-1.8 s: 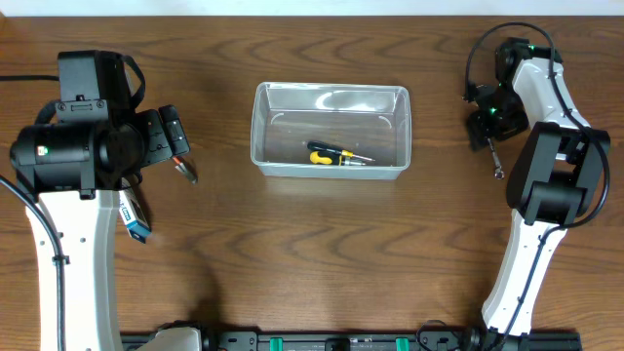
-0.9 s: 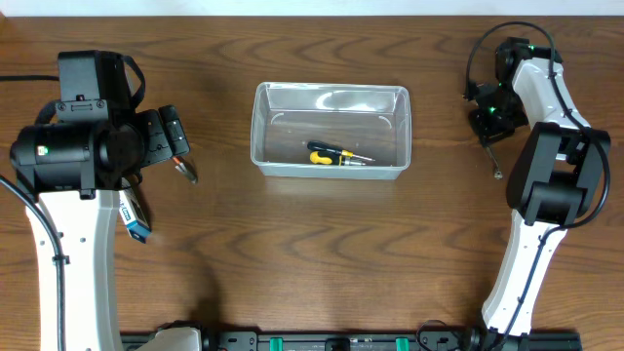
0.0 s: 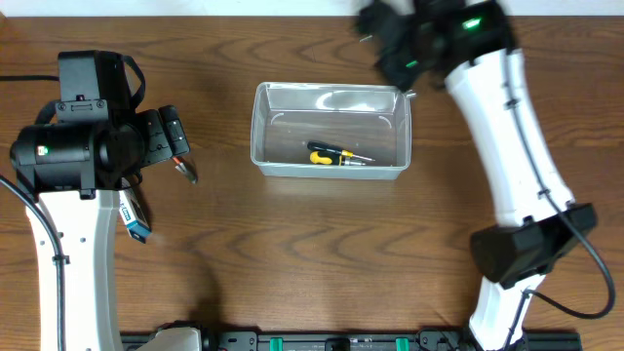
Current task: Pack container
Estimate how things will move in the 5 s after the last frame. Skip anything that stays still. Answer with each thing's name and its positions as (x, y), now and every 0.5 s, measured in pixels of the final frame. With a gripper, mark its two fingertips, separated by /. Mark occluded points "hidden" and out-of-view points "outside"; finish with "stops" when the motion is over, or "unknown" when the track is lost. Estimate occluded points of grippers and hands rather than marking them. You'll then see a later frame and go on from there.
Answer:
small silver wrench: (388, 67) (336, 131) stops
robot's right gripper: (374, 66)/(374, 66) (333, 135)/(333, 135) (343, 137)/(343, 125) (410, 70)/(451, 27) (557, 116)/(616, 138) (509, 154)/(555, 176) (499, 166)/(540, 189) (498, 164)/(538, 188) (497, 169)/(533, 190) (508, 172)/(524, 182) (512, 175)/(517, 178)

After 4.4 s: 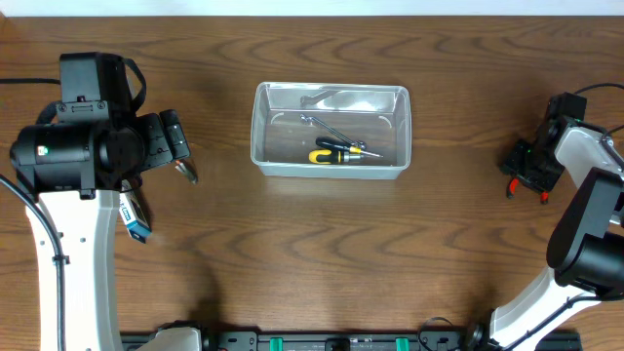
red-handled pliers: (527, 180) (526, 178) (526, 176) (519, 151) (449, 109) (353, 115) (348, 132) (350, 133) stops
robot's left gripper: (113, 154)/(173, 137) (113, 154)/(173, 137) (113, 154)/(173, 137) (113, 154)/(173, 137) (113, 154)/(173, 137) (113, 155)/(173, 139) (113, 156)/(173, 139) (113, 156)/(173, 139) (123, 160)/(168, 121) (162, 167)/(201, 140) (172, 167)/(211, 145)
robot's right gripper: (507, 171)/(525, 182) (512, 174)/(519, 179) (512, 175)/(515, 177) (507, 176)/(510, 178) (423, 67)/(425, 65) (347, 132)/(348, 130) (349, 147)/(353, 134) (349, 132)/(354, 122) (458, 30)/(520, 7) (482, 58)/(537, 50) (482, 57)/(537, 49)

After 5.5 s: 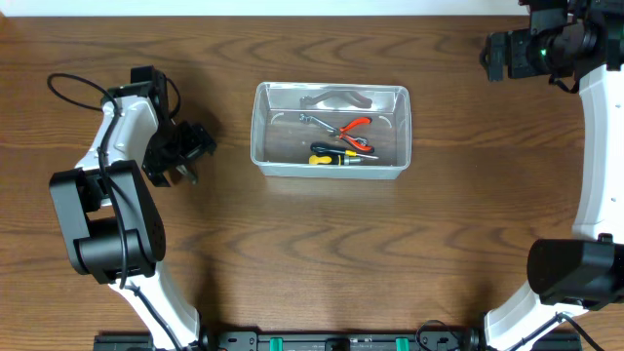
small hammer with black and orange handle: (171, 152) (171, 152) (171, 152) (171, 152) (170, 152) (173, 148) (188, 119) (204, 91) (282, 101) (332, 131) (335, 143)
robot's left gripper: (173, 179)/(210, 155) (176, 184)/(212, 160) (176, 185)/(212, 161) (175, 187)/(211, 163) (183, 183)/(197, 174) (188, 179)/(191, 178) (189, 180)/(191, 178) (198, 142)/(202, 141) (279, 132)/(280, 136) (305, 145)/(306, 148) (305, 146)/(307, 159)

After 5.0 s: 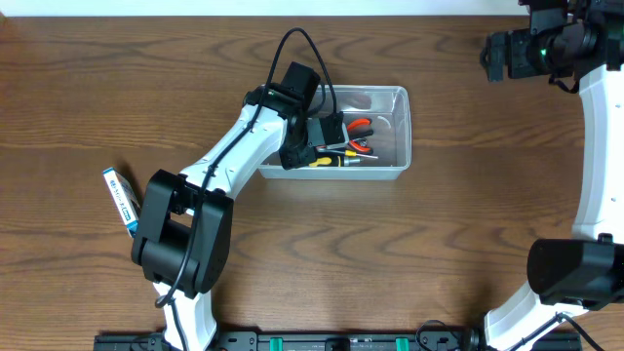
blue and white box: (127, 205) (127, 205) (127, 205) (127, 205) (127, 205) (127, 205) (127, 205) (127, 204) (129, 203) (129, 201) (125, 174)
robot's left gripper: (305, 146)/(307, 159) (276, 88)/(297, 124) (99, 119)/(161, 112) (86, 194)/(132, 163) (102, 211)/(143, 183) (123, 213)/(161, 191) (126, 209)/(159, 191) (133, 206)/(152, 195) (135, 204)/(149, 197) (142, 207)/(146, 204) (164, 130)/(170, 130)

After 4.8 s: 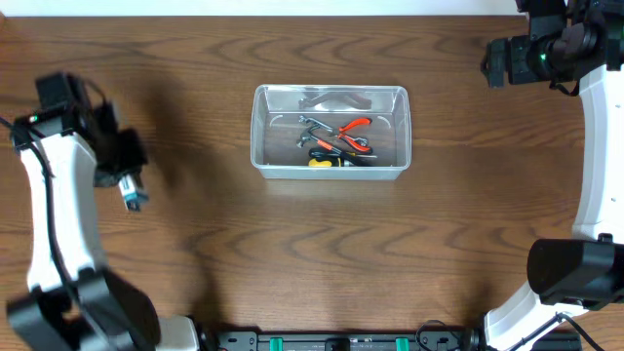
blue and white box: (125, 174) hidden hidden hidden (300, 153) stops
robot's left gripper: (134, 161)/(140, 159) (253, 101)/(256, 107) (309, 123)/(310, 128) (319, 136)/(323, 152) (315, 125)/(322, 155) (232, 67)/(275, 103) (150, 94)/(210, 107) (143, 157)/(205, 167) (154, 216)/(211, 226) (148, 218)/(208, 227) (145, 221)/(206, 230)
robot's right gripper: (483, 66)/(538, 58) (483, 67)/(538, 60) (483, 68)/(538, 60) (483, 68)/(538, 60) (483, 64)/(539, 56) (485, 33)/(543, 22) (476, 55)/(532, 47) (502, 100)/(569, 98) (473, 181)/(533, 182) (480, 195)/(540, 203) (490, 198)/(550, 212)

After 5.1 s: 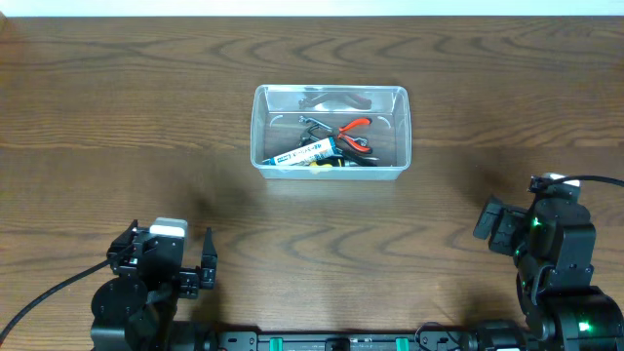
robot's left gripper: (146, 221)/(207, 230) (146, 221)/(207, 230) (146, 221)/(207, 230) (147, 220)/(208, 230) (147, 220)/(208, 230) (147, 220)/(208, 230) (147, 220)/(208, 230) (147, 220)/(208, 230) (158, 227)/(216, 238) (168, 189)/(225, 197) (172, 192)/(226, 196)
robot's right gripper: (490, 198)/(550, 212) (490, 198)/(550, 212) (496, 204)/(557, 220) (499, 179)/(558, 193) (486, 179)/(541, 188) (453, 194)/(505, 195) stops

